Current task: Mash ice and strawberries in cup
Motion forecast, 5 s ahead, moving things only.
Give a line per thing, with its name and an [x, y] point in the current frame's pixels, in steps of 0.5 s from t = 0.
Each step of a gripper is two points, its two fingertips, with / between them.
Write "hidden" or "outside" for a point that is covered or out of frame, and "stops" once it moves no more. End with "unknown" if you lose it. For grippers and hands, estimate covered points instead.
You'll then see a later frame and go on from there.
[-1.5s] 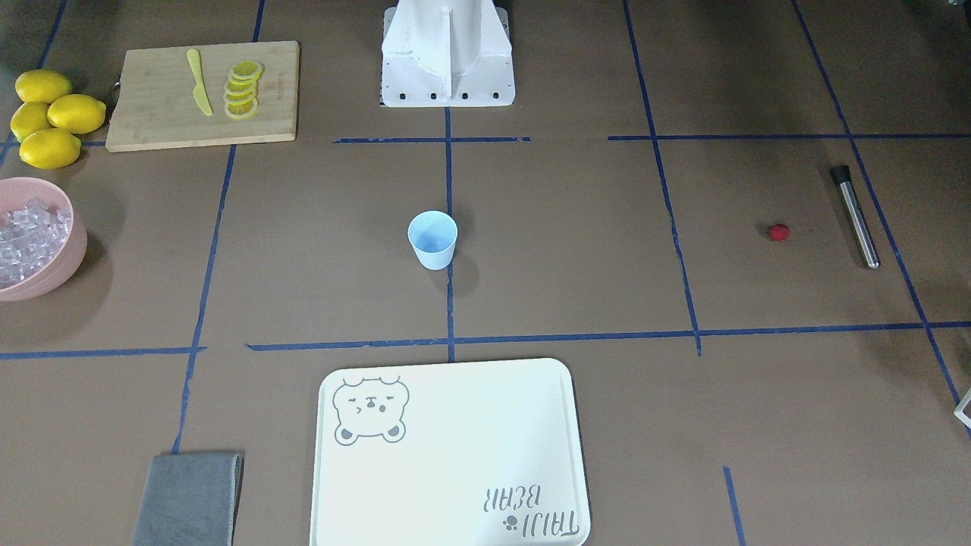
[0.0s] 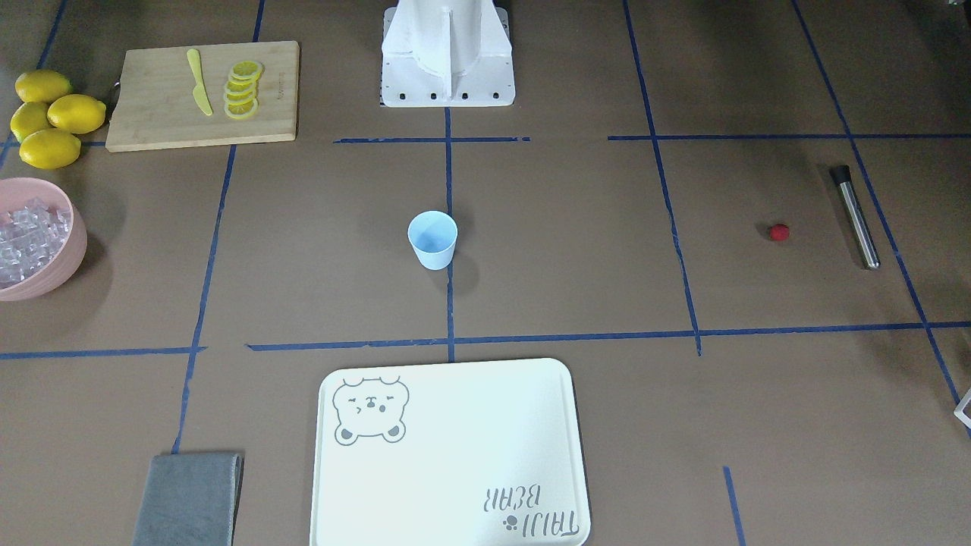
robot's right gripper: outside outside outside outside outside outside [3, 217]/outside [4, 223]/outside outside outside outside

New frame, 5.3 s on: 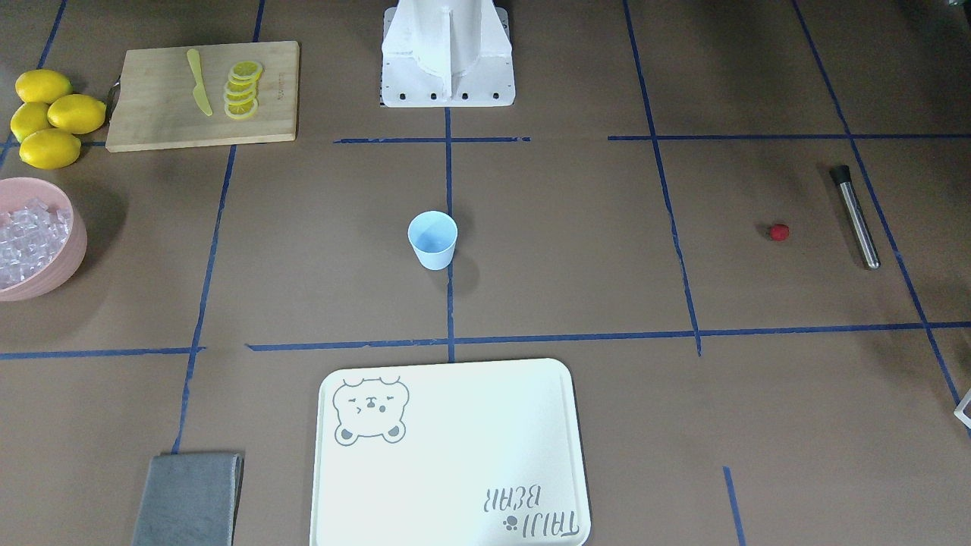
clear ice cube: hidden [299, 187] [331, 196] [384, 213] [432, 228] [433, 236] [434, 244] stops
robot's right gripper: outside [208, 191]/[190, 195] [415, 194]/[400, 196] [443, 213]/[428, 214] [440, 219]/[426, 220] [442, 221]/[426, 222] [452, 219]/[415, 222] [465, 212]/[406, 217] [366, 195]/[301, 202] [138, 169]/[64, 181] [30, 170]/outside

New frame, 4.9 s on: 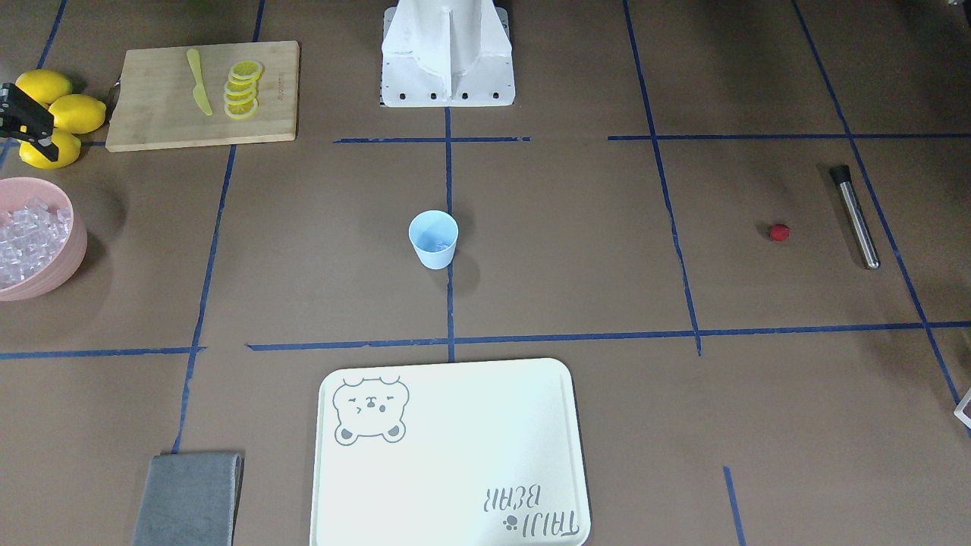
clear ice cube: [26, 220] [26, 220] [26, 220] [26, 220] [26, 220] [26, 220] [26, 220] [22, 218] [14, 214] [7, 210] [58, 204]
robot's right gripper: [37, 162]/outside [23, 188]/outside [39, 203]/outside [41, 210]/outside [49, 216]/[5, 221] [47, 217]/[7, 222] [44, 216]/[5, 222] [43, 217]/[4, 223] [44, 216]/[6, 222] [30, 217]/[15, 220] [5, 187]/outside

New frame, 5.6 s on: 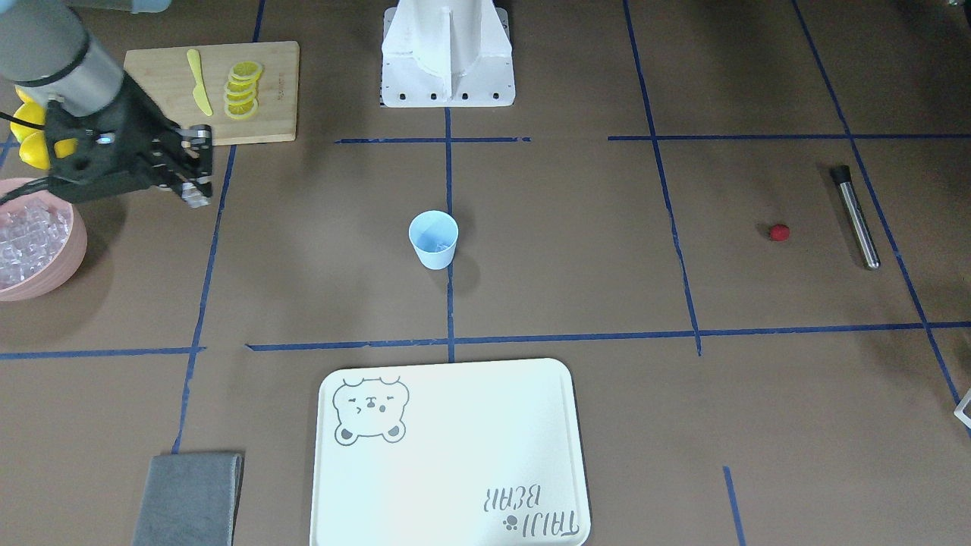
clear ice cube: [194, 194] hidden hidden hidden hidden [435, 246] stops
robot's right gripper: [200, 194]/[183, 198] [367, 215]/[352, 217] [428, 236]/[414, 238] [436, 232]/[422, 233] [440, 227]/[426, 229] [447, 225]/[420, 228] [458, 219]/[409, 225] [452, 211]/[392, 218] [315, 196]/[246, 201] [104, 188]/[26, 196] outside

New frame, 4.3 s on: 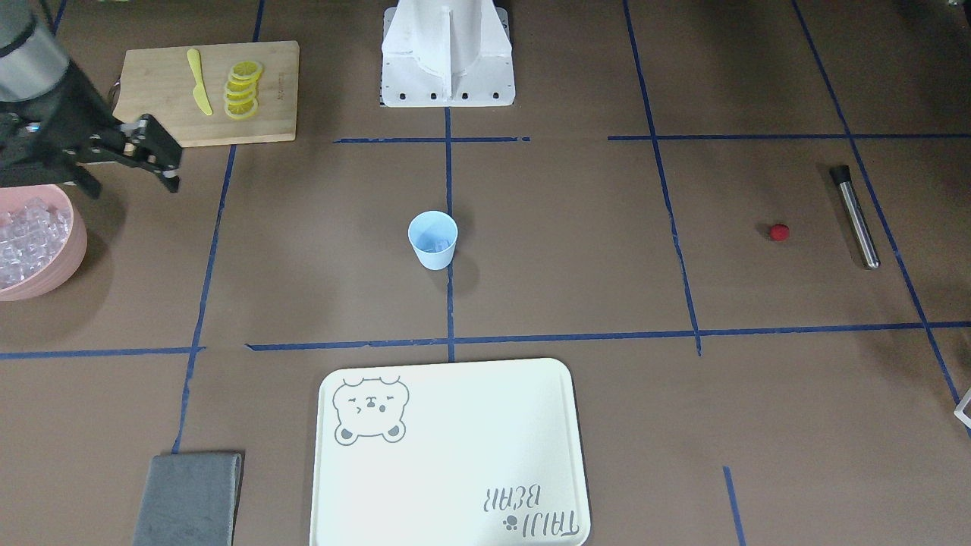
robot's right gripper: [179, 191]/[105, 196] [4, 187]/outside outside [15, 232]/outside [25, 238]/outside [31, 238]/outside [30, 238]/outside [29, 239]/outside stops

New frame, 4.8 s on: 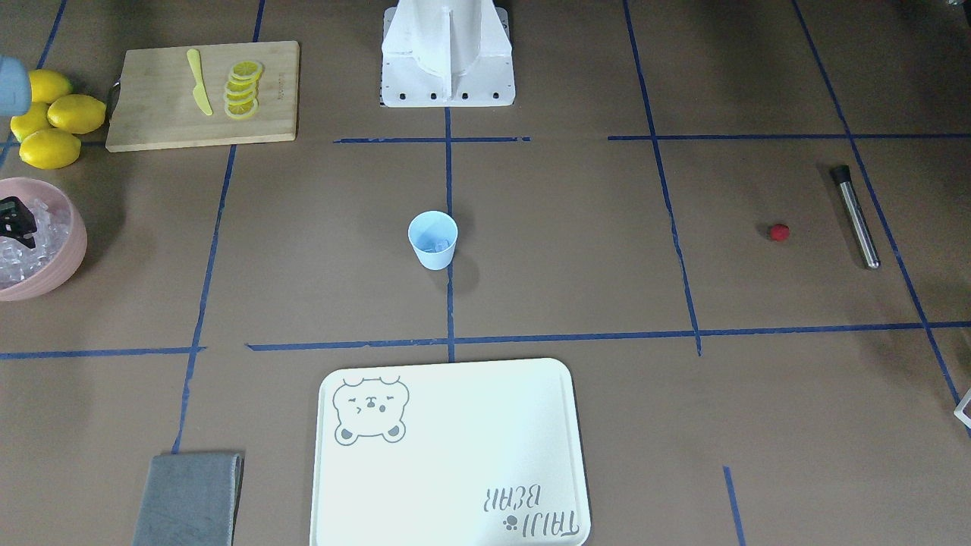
clear ice cube: [9, 249] hidden hidden hidden hidden [308, 199] [347, 208] [388, 217] [429, 226] [434, 238] [434, 241]
robot's right gripper: [28, 246]/outside [23, 247]/outside [6, 247]/outside outside [101, 218]/[82, 222] [311, 194]/[295, 196] [420, 216]/[406, 218] [435, 220]/[421, 221] [446, 220]/[432, 222] [456, 219]/[424, 222] [465, 215]/[408, 220]

